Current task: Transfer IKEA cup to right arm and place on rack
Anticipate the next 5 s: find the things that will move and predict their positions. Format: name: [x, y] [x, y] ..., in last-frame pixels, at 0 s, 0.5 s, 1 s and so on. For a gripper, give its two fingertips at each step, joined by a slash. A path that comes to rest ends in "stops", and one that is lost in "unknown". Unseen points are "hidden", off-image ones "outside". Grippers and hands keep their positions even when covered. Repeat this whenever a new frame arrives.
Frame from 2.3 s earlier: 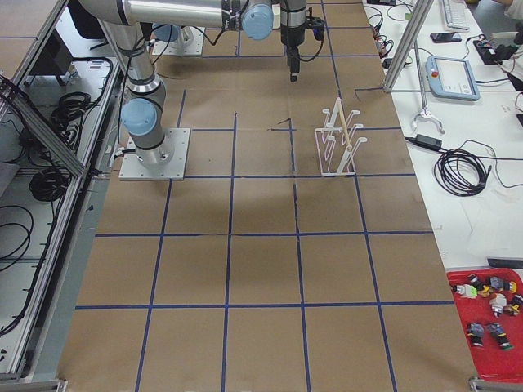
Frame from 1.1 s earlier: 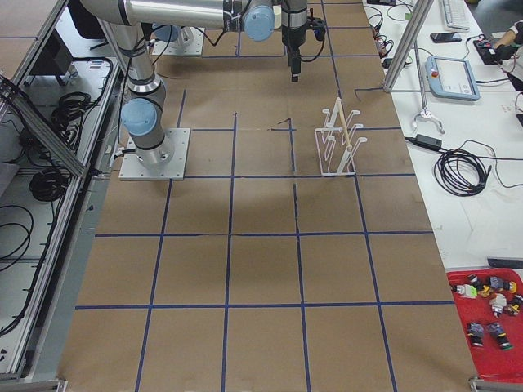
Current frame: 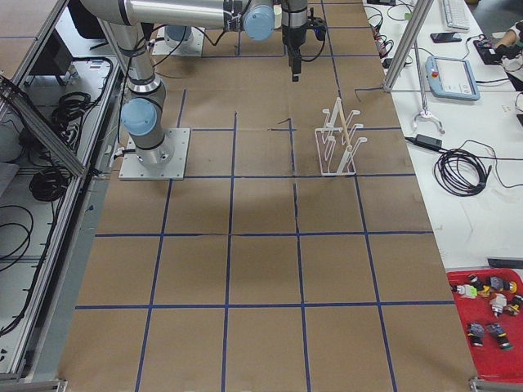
robot's left gripper: outside outside outside [277, 5]/[276, 13] [276, 12]/[275, 20] [276, 12]/[276, 19] [277, 16]/[277, 16] [281, 7]/[281, 8] outside outside outside
robot's right gripper: [292, 67]/[295, 81] [292, 67]/[295, 81] [292, 66]/[295, 81] [292, 66]/[295, 81] [292, 66]/[295, 81] [292, 67]/[295, 81] [292, 67]/[295, 82] [297, 62]/[299, 77] [316, 40]/[311, 61] [322, 28]/[311, 51] [316, 30]/[305, 52]

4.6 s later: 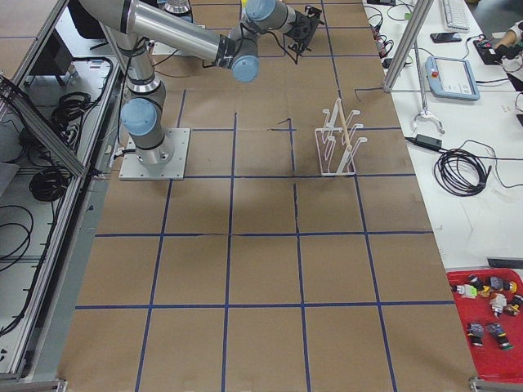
robot's left gripper: outside outside outside outside [312, 14]/[312, 14] [306, 21]/[306, 21] [306, 28]/[305, 28] stops
robot's right gripper: [322, 27]/[311, 50] [316, 32]/[304, 54] [313, 36]/[303, 58] [315, 39]/[306, 61] [315, 37]/[306, 58] [314, 35]/[306, 56] [310, 38]/[302, 58] [307, 30]/[300, 50] [315, 25]/[306, 45] [324, 24]/[315, 44] [328, 26]/[319, 46]

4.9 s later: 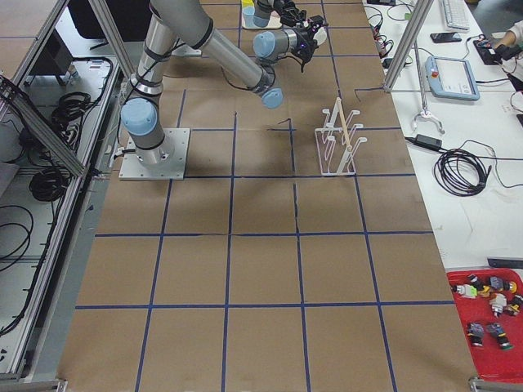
white cup: [316, 32] [316, 32] [316, 32] [320, 33] [326, 34] [335, 42] [347, 58] [358, 73] [360, 86] [361, 99] [358, 106]
robot's left gripper: [307, 30]/[306, 30] [307, 30]/[306, 30] [308, 29]/[306, 29] [313, 26]/[304, 28] [318, 19]/[302, 23] [323, 6]/[311, 10] [335, 3]/[330, 8] [331, 7]/[332, 15] [310, 0]/[311, 10] outside outside
robot's right gripper: [328, 26]/[319, 45] [327, 28]/[320, 43] [326, 27]/[320, 41] [327, 27]/[320, 41] [331, 26]/[325, 40] [347, 33]/[341, 49] [355, 43]/[357, 61] [365, 65]/[372, 79] [368, 81]/[375, 93] [368, 90]/[374, 102] [366, 95]/[372, 107]

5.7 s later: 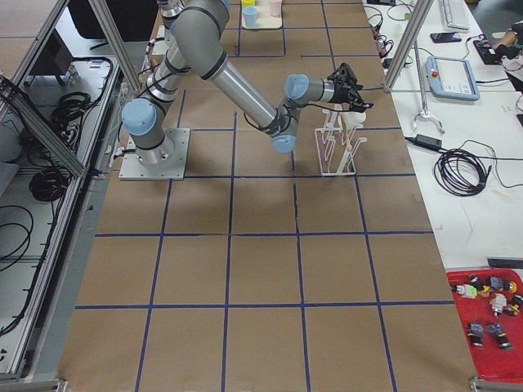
robot's left gripper: outside outside outside/[254, 7] [254, 7]/[254, 16] [251, 11]/[250, 20] [251, 13]/[250, 20] [250, 17]/[250, 17] [256, 3]/[256, 3] outside outside outside
robot's right gripper: [363, 89]/[373, 105] [366, 66]/[376, 83] [365, 47]/[372, 69] [362, 37]/[368, 60] [360, 35]/[367, 57] [360, 34]/[367, 57] [360, 34]/[367, 57] [360, 34]/[366, 57] [359, 30]/[360, 56] [347, 24]/[341, 48] [326, 36]/[316, 57]

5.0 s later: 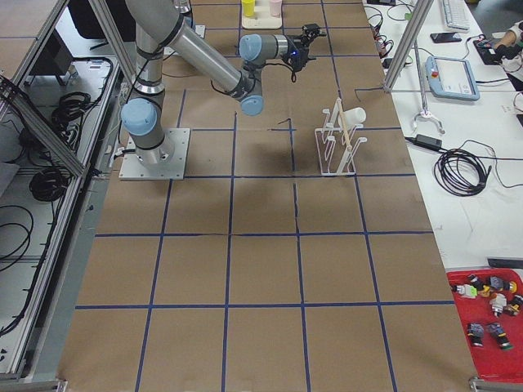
light blue cup: hidden hidden hidden hidden [318, 11] [316, 15] [315, 19] [314, 23] stops
robot's left gripper: outside outside outside [314, 1]/[314, 1] [311, 14]/[310, 14] [307, 22]/[306, 23] stops
robot's right gripper: [326, 36]/[316, 57] [322, 39]/[312, 59] [323, 41]/[312, 61] [323, 41]/[312, 61] [321, 40]/[311, 60] [321, 32]/[311, 51] [326, 23]/[316, 41] [326, 20]/[316, 38] [325, 17]/[315, 36] stops

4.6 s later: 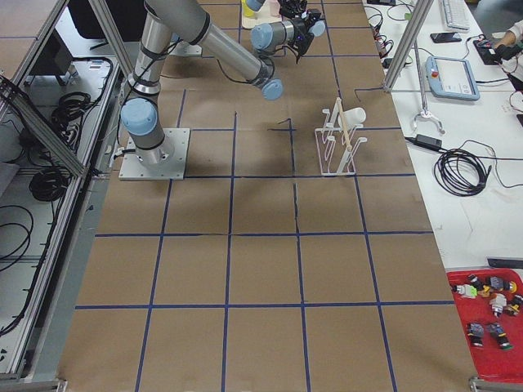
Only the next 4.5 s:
light blue cup: [315, 24] [318, 26] [326, 30] [333, 34] [348, 46] [368, 65] [378, 88] [381, 114] [378, 122] [374, 128]
robot's left gripper: [305, 23]/[305, 23] [306, 22]/[305, 23] [311, 19]/[300, 22] [317, 6]/[301, 11] outside/[308, 1] outside/[325, 4] [336, 1]/[334, 10] outside/[319, 9] outside/[290, 2] outside
robot's right gripper: [324, 19]/[317, 33] [324, 19]/[317, 33] [324, 19]/[317, 32] [337, 21]/[330, 36] [358, 35]/[355, 53] [377, 56]/[381, 75] [382, 76]/[387, 94] [389, 108]/[394, 122] [385, 121]/[389, 135] [381, 122]/[384, 136]

